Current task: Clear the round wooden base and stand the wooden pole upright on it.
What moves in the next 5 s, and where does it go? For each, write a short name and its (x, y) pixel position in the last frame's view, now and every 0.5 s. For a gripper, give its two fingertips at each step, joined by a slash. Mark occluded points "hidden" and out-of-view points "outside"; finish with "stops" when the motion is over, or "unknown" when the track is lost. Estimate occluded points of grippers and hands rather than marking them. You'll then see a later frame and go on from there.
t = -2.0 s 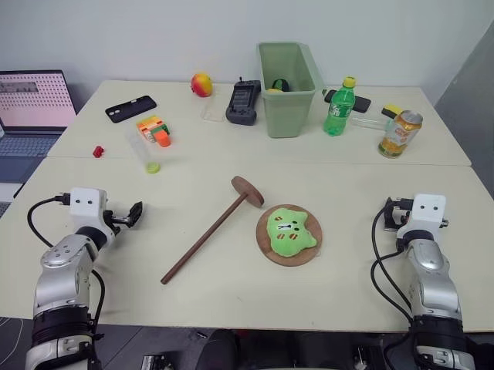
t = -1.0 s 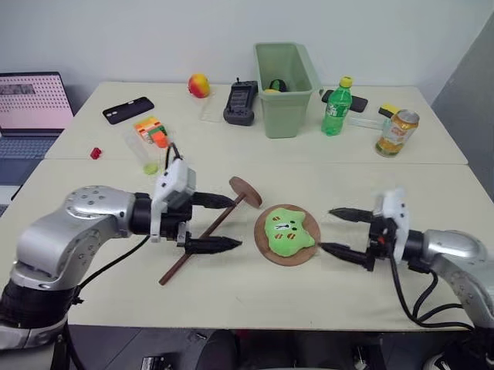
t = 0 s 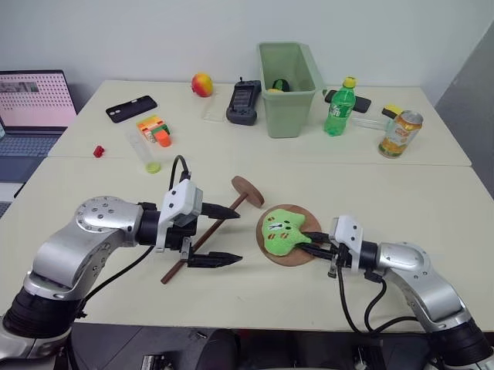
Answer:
green plush toy: (283, 232) (288, 153) (293, 55) (293, 72) (297, 72) (296, 72) (303, 73) (307, 73) stops
wooden pole with disc top: (219, 222) (216, 224) (213, 226) (210, 226) (212, 225) (211, 224) (215, 221) (217, 220) (221, 214) (232, 187) (239, 143)
left gripper: (241, 216)/(243, 257) (234, 176)/(245, 213) (225, 126)/(248, 156) (206, 129)/(233, 156) (208, 136)/(232, 162) (217, 170)/(231, 200) (210, 198)/(223, 220) (216, 212)/(227, 234) (220, 215)/(230, 232) (229, 195)/(235, 205) (238, 160)/(241, 163)
right gripper: (295, 244)/(301, 234) (298, 164)/(303, 158) (298, 68)/(304, 63) (292, 69)/(311, 63) (306, 79)/(336, 67) (302, 195)/(315, 163) (299, 267)/(308, 223) (297, 272)/(306, 225) (301, 283)/(309, 234) (302, 273)/(313, 226) (305, 251)/(320, 208)

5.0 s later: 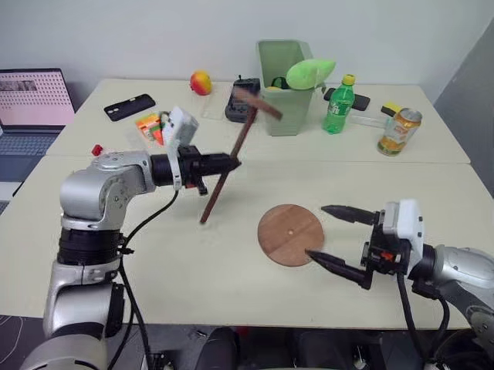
green plush toy: (310, 74) (310, 75) (314, 80) stops
wooden pole with disc top: (239, 143) (275, 123) (293, 135) (307, 147) (309, 155) (314, 158) (312, 158) (310, 159) (310, 160) (313, 163) (313, 163)
left gripper: (238, 160)/(241, 163) (275, 153)/(280, 158) (296, 163)/(299, 169) (309, 173)/(313, 179) (310, 181)/(314, 187) (314, 183)/(318, 190) (311, 183)/(315, 190) (310, 183)/(314, 190) (312, 185)/(315, 193) (314, 189)/(317, 196) (314, 188)/(317, 196)
right gripper: (305, 251)/(320, 208) (321, 258)/(342, 222) (321, 263)/(345, 230) (320, 262)/(346, 230) (321, 265)/(347, 234) (324, 268)/(350, 238) (326, 267)/(353, 237) (326, 265)/(354, 236) (326, 269)/(354, 239) (324, 275)/(350, 242) (314, 271)/(336, 236)

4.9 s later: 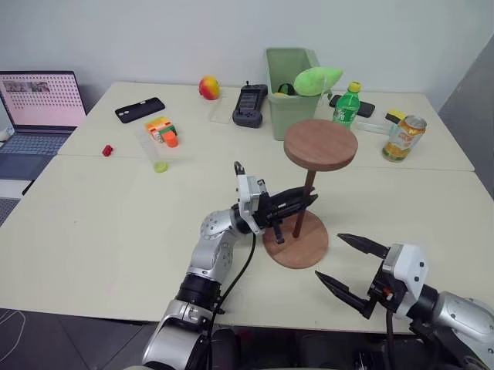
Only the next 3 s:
green plush toy: (317, 81) (317, 81) (313, 89) (313, 96) (360, 173) (356, 187) (361, 184)
wooden pole with disc top: (314, 163) (310, 164) (312, 172) (306, 174) (305, 174) (301, 170) (314, 170)
left gripper: (315, 188)/(318, 196) (311, 190)/(315, 197) (311, 196)/(315, 203) (308, 197)/(311, 204) (307, 197)/(310, 205) (295, 207)/(300, 217) (284, 205)/(295, 228)

